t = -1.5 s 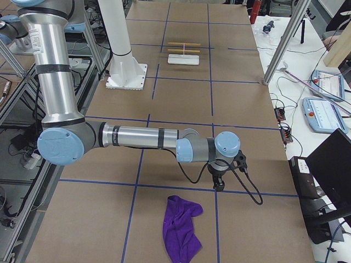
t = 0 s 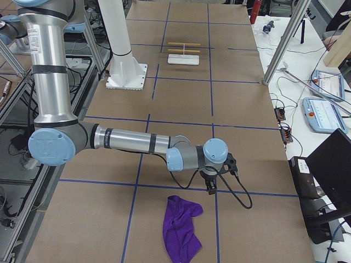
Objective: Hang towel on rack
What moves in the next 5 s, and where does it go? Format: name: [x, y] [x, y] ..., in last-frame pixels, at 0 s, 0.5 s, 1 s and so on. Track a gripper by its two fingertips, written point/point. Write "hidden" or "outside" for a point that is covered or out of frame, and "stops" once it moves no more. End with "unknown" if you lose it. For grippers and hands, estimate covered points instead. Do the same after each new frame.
purple towel: [181, 228] [181, 228] [181, 228] [181, 228] [181, 228] [181, 228] [181, 228] [183, 227] [186, 203] [192, 149] [196, 97]
robot's left gripper: outside outside outside outside outside outside outside outside outside outside [208, 1]/[209, 4]
robot's right gripper: [203, 171]/[209, 189] [197, 179]/[203, 196] [189, 187]/[193, 204] [174, 191]/[175, 207] [170, 196]/[171, 210] [169, 197]/[169, 210] [169, 200]/[169, 206] [170, 200]/[170, 201] [174, 177]/[174, 178] [185, 116]/[185, 116] [196, 63]/[196, 64]

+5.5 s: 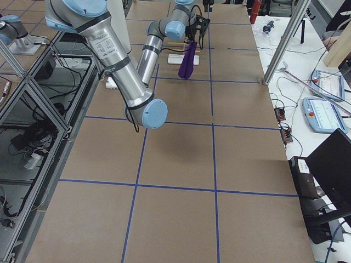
purple towel: [188, 61] [189, 61] [191, 60] [191, 58] [191, 56] [191, 56] [190, 56] [190, 55] [190, 54] stops
robot's left gripper: [206, 13]/[210, 13] [198, 22]/[206, 21] [196, 26]/[207, 25] [193, 33]/[205, 32] [189, 35]/[201, 35] [187, 37]/[198, 36] [190, 38]/[194, 38] [192, 38]/[192, 38] [191, 38]/[192, 38] [188, 37]/[188, 37] [182, 35]/[182, 35]
robot's right gripper: [192, 43]/[192, 43] [193, 37]/[193, 38] [193, 34]/[193, 34] [193, 31]/[193, 32] [194, 31]/[194, 31] [194, 31]/[194, 31] [194, 31]/[194, 31] [194, 31]/[194, 31] [195, 27]/[192, 34] [198, 30]/[191, 43] [203, 41]/[196, 54]

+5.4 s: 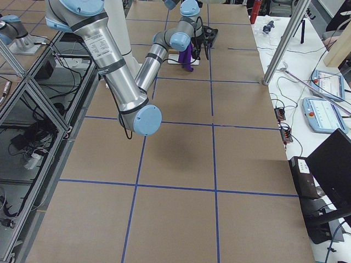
robot's left gripper: [186, 31]/[186, 31] [187, 32]/[188, 32] [188, 33]/[189, 34] [190, 30]/[193, 31] [199, 22]/[200, 24] [205, 7]/[203, 11] outside/[201, 4] outside/[198, 0] outside/[198, 1] outside/[199, 2] outside/[200, 2]
robot's right gripper: [205, 47]/[199, 60] [208, 56]/[202, 68] [210, 59]/[204, 71] [212, 65]/[207, 77] [210, 94]/[208, 106] [200, 135]/[203, 150] [191, 168]/[197, 185] [190, 168]/[195, 187] [192, 166]/[195, 185] [194, 165]/[196, 183] [195, 163]/[198, 182]

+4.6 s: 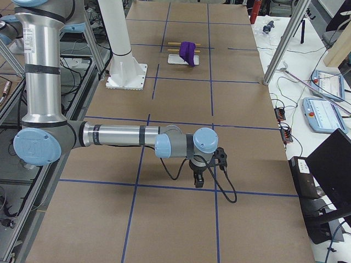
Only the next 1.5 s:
robot's right gripper: [194, 165]/[197, 183] [195, 162]/[199, 180] [195, 160]/[199, 178] [197, 159]/[201, 177]

